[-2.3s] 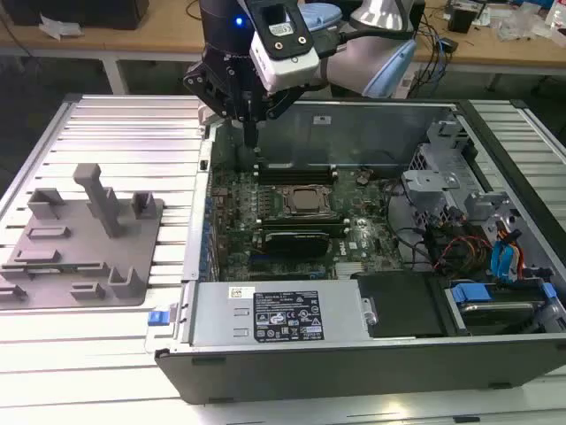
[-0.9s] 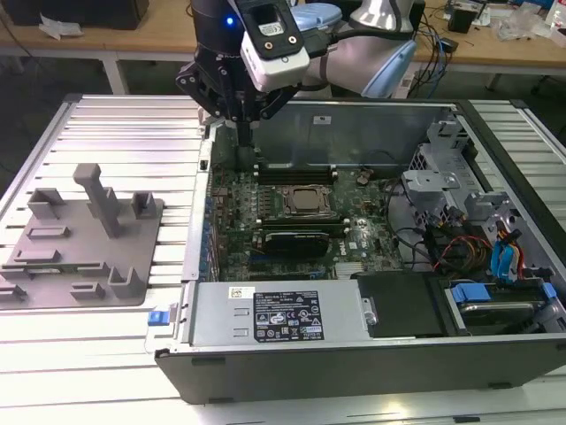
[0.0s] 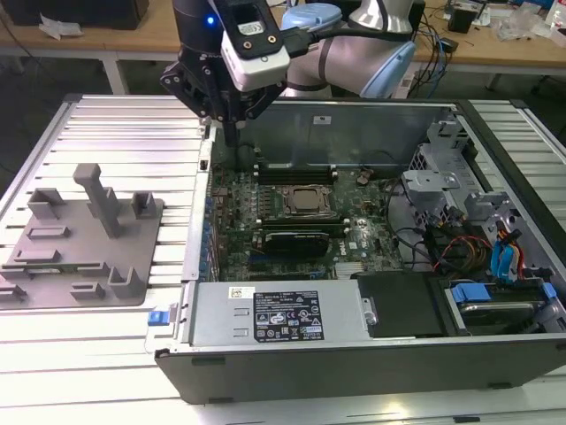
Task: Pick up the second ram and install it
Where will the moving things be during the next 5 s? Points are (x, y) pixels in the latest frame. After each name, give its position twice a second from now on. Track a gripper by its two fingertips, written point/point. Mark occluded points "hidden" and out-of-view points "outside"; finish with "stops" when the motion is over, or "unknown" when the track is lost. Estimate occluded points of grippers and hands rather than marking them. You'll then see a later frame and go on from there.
gripper: (230, 156)/(230, 156) (229, 156)/(229, 156) (229, 156)/(229, 156) (222, 156)/(222, 156) (217, 156)/(217, 156) (212, 156)/(212, 156) (204, 156)/(204, 156) (195, 156)/(195, 156) (186, 156)/(186, 156) (174, 156)/(174, 156) (152, 156)/(152, 156)

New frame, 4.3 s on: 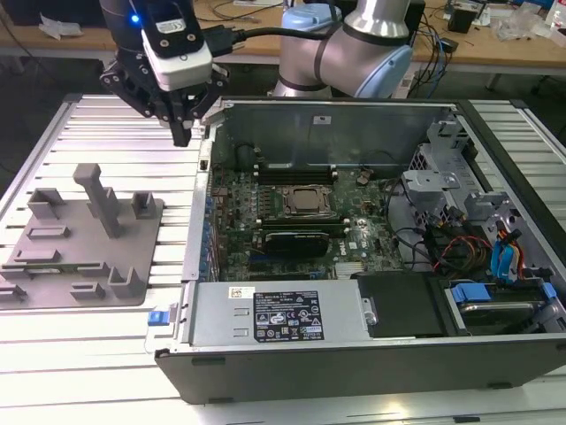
gripper: (182, 156)/(182, 156) (158, 156)/(158, 156) (142, 156)/(142, 156) (133, 156)/(133, 156) (125, 156)/(125, 156) (113, 156)/(113, 156) (97, 156)/(97, 156) (88, 160)/(88, 160) (81, 164)/(81, 164) (70, 166)/(70, 166) (47, 170)/(47, 170)

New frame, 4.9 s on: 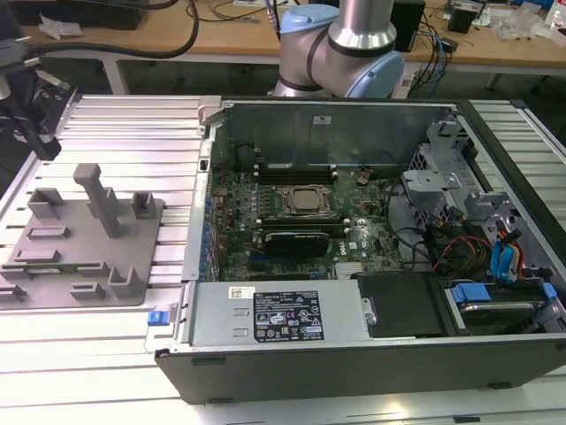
gripper: (51, 169)/(51, 169) (31, 174)/(31, 174) (19, 182)/(19, 182) (17, 194)/(17, 194) (15, 204)/(15, 204) stops

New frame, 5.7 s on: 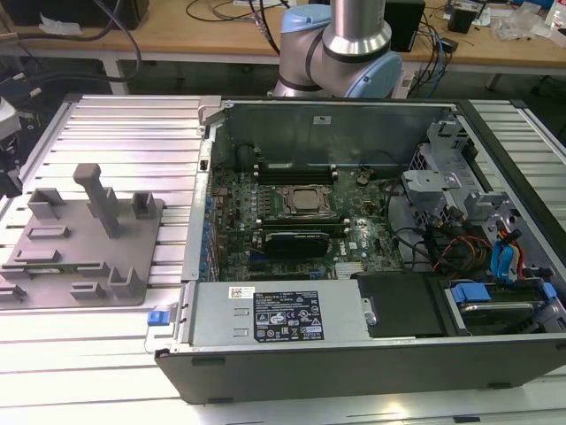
gripper: (12, 206)/(12, 206) (10, 206)/(10, 206) (9, 206)/(9, 206) (8, 207)/(8, 207) (7, 208)/(7, 208) (7, 210)/(7, 210) (8, 215)/(8, 215) (13, 224)/(13, 224) (16, 228)/(16, 228) (18, 238)/(18, 238) (22, 247)/(22, 247)

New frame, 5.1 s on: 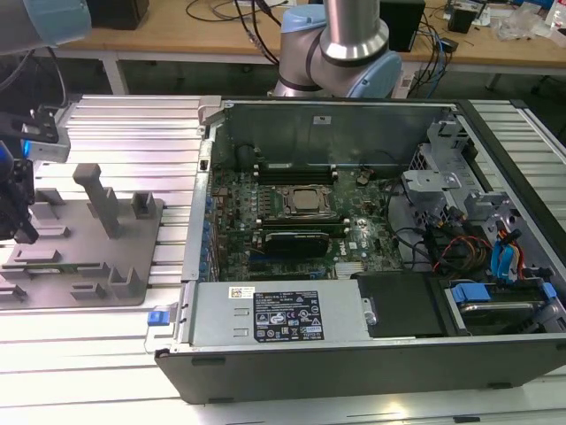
gripper: (22, 248)/(22, 248) (24, 261)/(24, 261) (32, 266)/(32, 266) (29, 266)/(29, 266) (30, 272)/(30, 272) (31, 272)/(30, 272) (35, 269)/(30, 280) (36, 272)/(32, 283) stops

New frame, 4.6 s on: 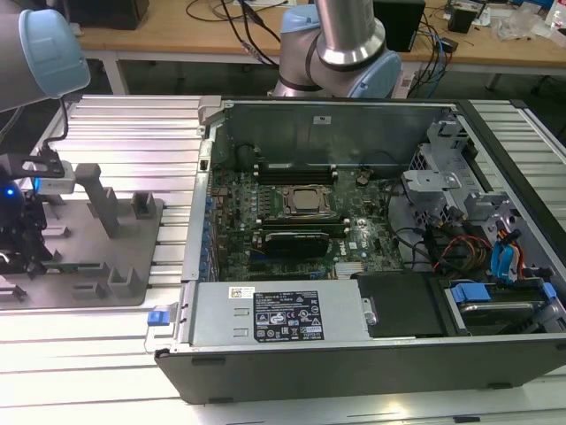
green RAM stick: (51, 267) (51, 267) (51, 267) (51, 266) (51, 266) (51, 266) (49, 262) (45, 258) (41, 252) (37, 246) (33, 241)
gripper: (38, 274)/(33, 285) (37, 277)/(35, 282) (37, 276)/(34, 282) (37, 276)/(35, 281) (36, 279)/(36, 279) (37, 279)/(37, 279) (35, 276)/(35, 276) (30, 271)/(30, 271) (26, 266)/(26, 266) (21, 259)/(21, 259) (16, 253)/(16, 253)

